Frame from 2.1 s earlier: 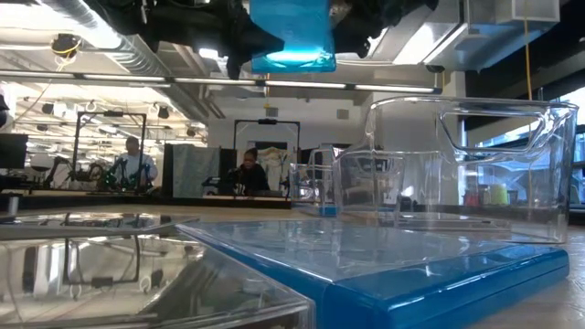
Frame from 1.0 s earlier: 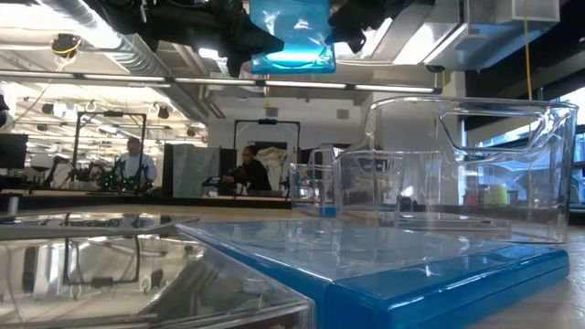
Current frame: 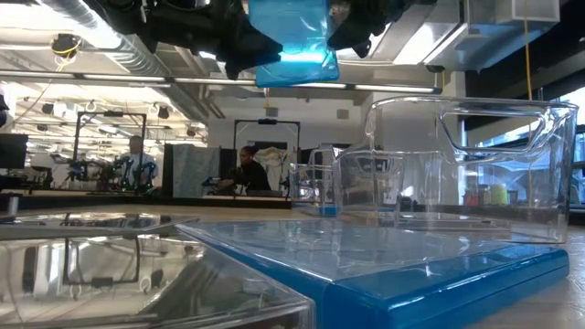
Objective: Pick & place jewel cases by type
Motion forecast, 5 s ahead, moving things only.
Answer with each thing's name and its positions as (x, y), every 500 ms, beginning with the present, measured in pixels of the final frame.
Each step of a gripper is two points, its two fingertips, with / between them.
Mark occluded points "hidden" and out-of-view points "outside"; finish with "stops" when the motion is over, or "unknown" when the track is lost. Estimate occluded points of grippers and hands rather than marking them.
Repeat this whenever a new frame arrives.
translucent blue disc case: (293, 39) (308, 87) (323, 135) (330, 165) (334, 190) (336, 203) stops
robot's left gripper: (281, 58)/(282, 51) (264, 98)/(264, 90) (249, 118)/(250, 109) (248, 119)/(248, 111) (248, 119)/(248, 111) (245, 125)/(243, 121) (245, 122)/(241, 117) (254, 102)/(244, 96) (242, 93)/(222, 83) (237, 148)/(209, 136) (200, 237)/(168, 231)
robot's right gripper: (329, 45)/(328, 49) (339, 70)/(340, 73) (353, 124)/(355, 126) (359, 154)/(362, 158) (364, 169)/(368, 174) (359, 169)/(363, 172) (332, 114)/(335, 116) (341, 67)/(344, 69) outside outside outside

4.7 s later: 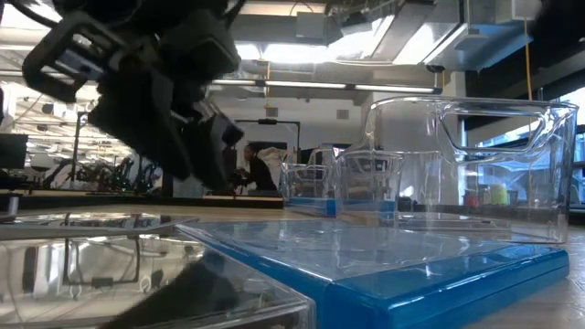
translucent blue disc case: (375, 260) (375, 260) (375, 260) (376, 261) (379, 261) (384, 260) (388, 257) (394, 235) (404, 186) (411, 157) (415, 141)
clear plastic bin with handles: (455, 171) (455, 171) (455, 171) (455, 171) (456, 171) (459, 171) (462, 171) (464, 171) stops
robot's left gripper: (221, 193)/(189, 183) (198, 245)/(167, 240) (201, 246)/(177, 245) (206, 244)/(186, 246) (206, 244)/(187, 245) (220, 231)/(201, 234) (219, 228)/(197, 236) (244, 208)/(227, 222) (265, 167)/(253, 182) (304, 86)/(295, 101) (305, 84)/(298, 98)
robot's right gripper: outside/(546, 16) outside outside/(583, 250) outside/(562, 242) outside/(550, 259) (570, 292)/(524, 259) (539, 280)/(502, 249) (533, 277)/(498, 247) (537, 279)/(496, 244) (540, 282)/(493, 243) (536, 281)/(487, 242)

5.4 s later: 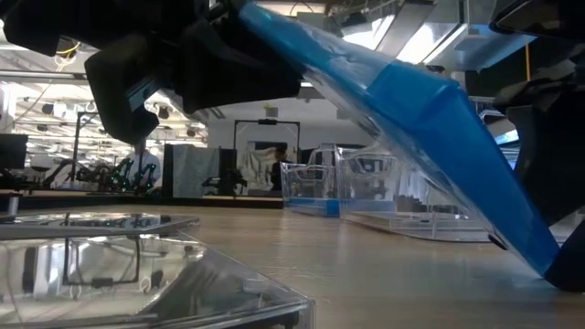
translucent blue disc case: (418, 129) (420, 116) (384, 151) (359, 169) (353, 176) (363, 160) (413, 79) (394, 41) (353, 20) (312, 6) (297, 11)
robot's left gripper: (308, 75)/(301, 90) (315, 56)/(296, 88) (316, 54)/(299, 90) (317, 35)/(301, 70) (302, 13)/(277, 59) (285, 53)/(263, 88) (276, 71)/(271, 79) (287, 22)/(286, 24) outside outside outside
robot's right gripper: (535, 281)/(487, 242) (534, 282)/(486, 243) (536, 283)/(487, 243) (537, 283)/(488, 243) (537, 284)/(488, 244) (531, 282)/(485, 244) (518, 256)/(477, 222) (542, 91)/(506, 94) outside (478, 14)/(480, 13) (411, 52)/(423, 52)

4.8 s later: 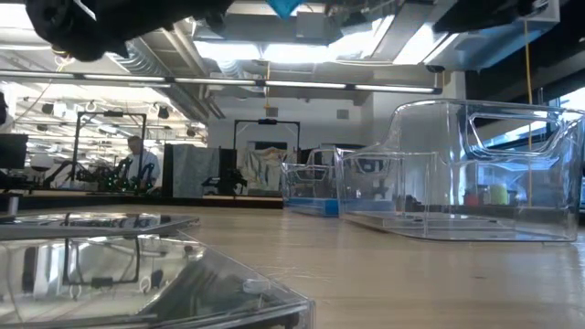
translucent blue disc case: (287, 4) (290, 7) (283, 4) (282, 4) (281, 3) (280, 2) (279, 1) (279, 1) hidden (270, 2) (275, 1)
robot's right gripper: (435, 28)/(447, 30) (350, 29)/(353, 37) (334, 20)/(333, 31) (366, 6)/(370, 18) outside/(347, 3) (284, 5)/(286, 19) outside/(283, 6) outside outside/(274, 1) (273, 7)/(273, 10) (277, 7)/(277, 10)

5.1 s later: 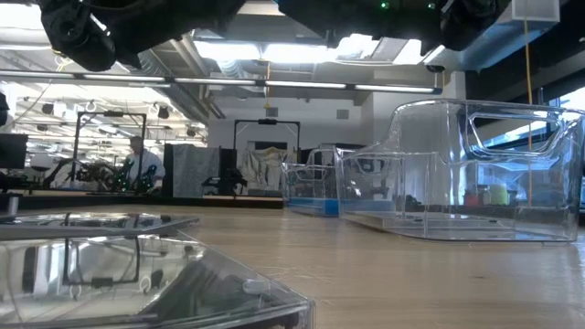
translucent blue disc case: (276, 1) (297, 47) (317, 92) (333, 134) (330, 153) (336, 154) (335, 157) (340, 183) (342, 196) stops
robot's left gripper: outside (275, 53)/(274, 50) (267, 100)/(265, 97) (266, 102)/(264, 99) (266, 103)/(264, 100) (263, 111)/(261, 108) (263, 111)/(261, 108) (263, 111)/(261, 108) (249, 136)/(247, 132) (198, 165)/(194, 166) (187, 139)/(181, 135)
robot's right gripper: (279, 4)/(280, 7) (298, 24)/(300, 26) (366, 99)/(368, 102) (373, 141)/(375, 144) (374, 149)/(377, 154) (385, 143)/(388, 147) (387, 143)/(390, 148) (389, 151)/(394, 157) (384, 148)/(391, 150) (309, 84)/(311, 87) (254, 107)/(255, 109)

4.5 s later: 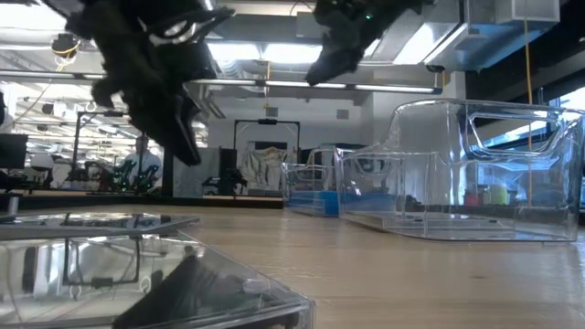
slim clear jewel case: (87, 225) (87, 225) (87, 225) (87, 225) (87, 225) (87, 225) (123, 224) (144, 223) (166, 222) (178, 221) (178, 221)
robot's left gripper: (198, 165)/(194, 166) (187, 139)/(181, 135) (174, 146)/(159, 133) (122, 161)/(107, 152) (90, 194)/(67, 193) (74, 219)/(46, 225) (135, 211)/(116, 219) (181, 193)/(167, 206) (179, 163)/(180, 164) (166, 185)/(175, 176) (151, 212)/(159, 199)
robot's right gripper: (309, 84)/(311, 87) (254, 107)/(255, 109) (240, 152)/(239, 151) (240, 154)/(239, 152) (246, 159)/(245, 158) (246, 159)/(245, 158) (265, 174)/(262, 172) (276, 182)/(272, 180) (272, 179)/(267, 176) (269, 175)/(259, 169) (269, 179)/(258, 174)

